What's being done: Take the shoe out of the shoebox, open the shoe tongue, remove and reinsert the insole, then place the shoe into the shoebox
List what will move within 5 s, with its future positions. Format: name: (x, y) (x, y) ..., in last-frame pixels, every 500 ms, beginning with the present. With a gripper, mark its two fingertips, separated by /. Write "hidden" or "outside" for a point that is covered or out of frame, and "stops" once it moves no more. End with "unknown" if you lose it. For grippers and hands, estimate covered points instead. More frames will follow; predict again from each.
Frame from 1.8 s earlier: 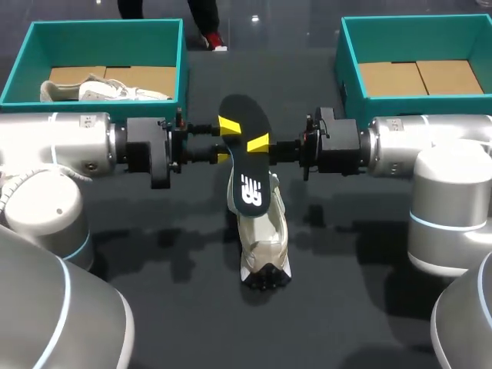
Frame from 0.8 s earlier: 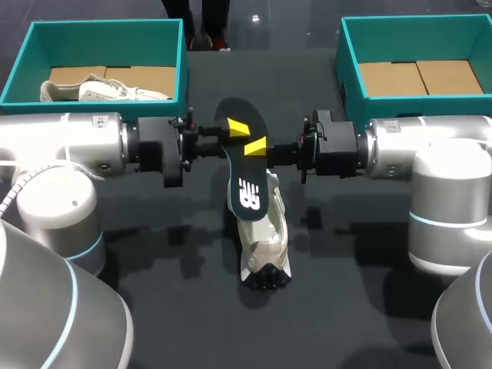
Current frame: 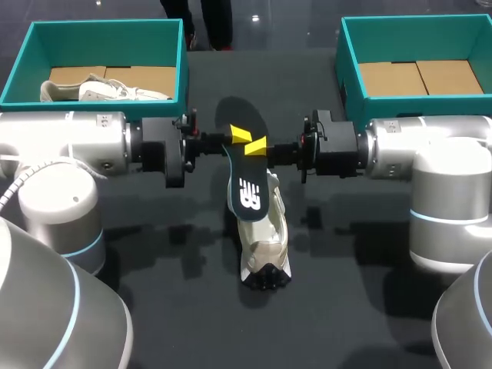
black insole with white logo: (244, 156) (239, 158) (237, 183) (235, 209) (233, 234) (238, 237) (243, 240) (243, 244) (243, 248) (247, 247) (254, 242)
robot's left gripper: (250, 140)/(250, 142) (244, 141)/(244, 143) (224, 167)/(223, 169) (223, 181)/(222, 184) (240, 223)/(238, 225) (243, 240)/(242, 243) (246, 232)/(244, 235) (243, 242)/(242, 245) (249, 245)/(248, 248) (250, 244)/(249, 247) (259, 241)/(259, 243)
robot's right gripper: (244, 152)/(244, 154) (251, 149)/(253, 164) (261, 149)/(266, 174) (284, 159)/(291, 173) (320, 196)/(325, 194) (323, 211)/(324, 193) (321, 218)/(320, 194) (314, 243)/(314, 210) (307, 246)/(304, 210) (301, 253)/(295, 216) (298, 256)/(292, 219)

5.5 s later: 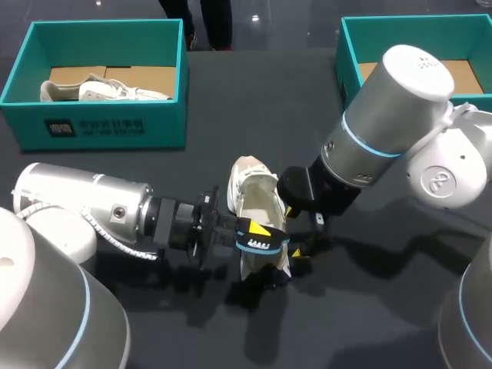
black insole with white logo: (261, 238) (262, 236) (264, 233) (268, 229) (267, 226) stops
robot's left gripper: (269, 239)/(268, 242) (271, 238)/(271, 241) (275, 231)/(275, 234) (279, 227)/(279, 229) (276, 225)/(276, 227) (275, 223)/(276, 226) (272, 225)/(273, 228) (269, 225)/(269, 228) (271, 224)/(271, 226) (272, 218)/(273, 229) (275, 221)/(276, 231)

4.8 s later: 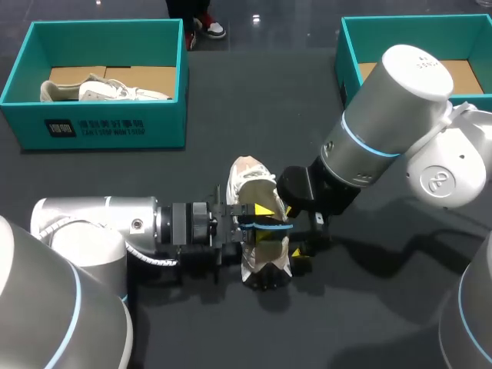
black insole with white logo: (264, 228) (264, 224) (262, 219) (262, 218) (261, 216) stops
robot's left gripper: (273, 217)/(274, 229) (276, 226)/(276, 229) (273, 225)/(273, 227) (277, 218)/(277, 232) (273, 226)/(273, 229) (272, 229)/(272, 231) (276, 223)/(276, 233) (275, 222)/(275, 234) (270, 229)/(270, 231) (273, 223)/(273, 233) (273, 232)/(273, 234)

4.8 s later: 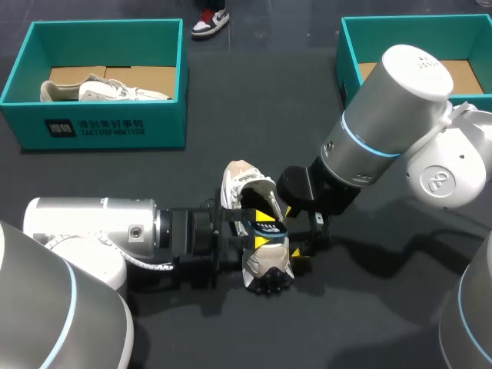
robot's left gripper: (273, 222)/(273, 237) (270, 228)/(270, 230) (274, 223)/(273, 237) (269, 231)/(269, 233) (273, 223)/(270, 240) (269, 214)/(264, 237) (262, 222)/(256, 241) (244, 226)/(235, 243) (218, 218)/(206, 230) (209, 209)/(208, 210) (220, 216)/(220, 216)
robot's right gripper: (296, 258)/(290, 221) (296, 258)/(290, 221) (296, 258)/(290, 221) (296, 258)/(290, 221) (296, 258)/(290, 221) (296, 257)/(290, 221) (317, 255)/(313, 220) (358, 257)/(352, 222) (365, 256)/(359, 220) (392, 259)/(388, 222) (395, 261)/(391, 223)

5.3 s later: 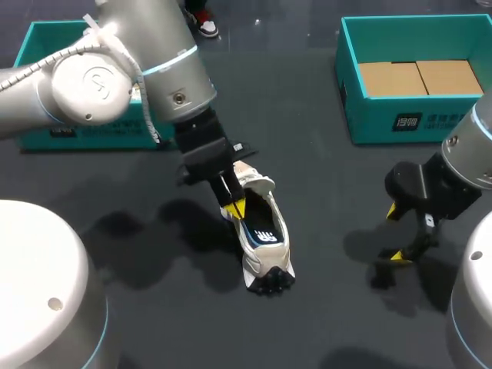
robot's left gripper: (240, 216)/(240, 217) (255, 228)/(255, 228) (260, 235)/(260, 235) (258, 247)/(258, 247) (272, 244)/(272, 244) (275, 250)/(275, 250) (275, 245)/(275, 245) (278, 240)/(278, 240) (277, 244)/(277, 244) (272, 248)/(272, 248) (269, 250)/(269, 250)

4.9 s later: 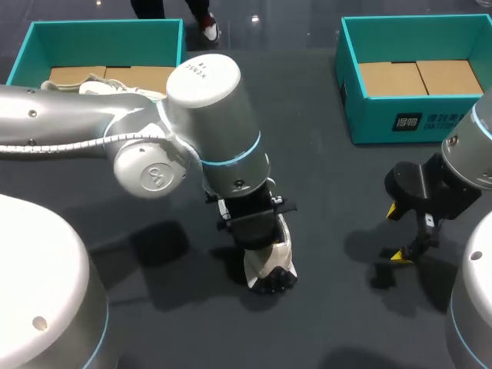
robot's left gripper: (269, 249)/(269, 249) (272, 246)/(271, 246) (270, 226)/(270, 226) (264, 223)/(261, 224) (273, 221)/(243, 231) (281, 215)/(241, 226) (276, 204)/(235, 215) (275, 188)/(235, 200) (262, 161)/(236, 170) (259, 179)/(242, 183) (265, 203)/(249, 206)

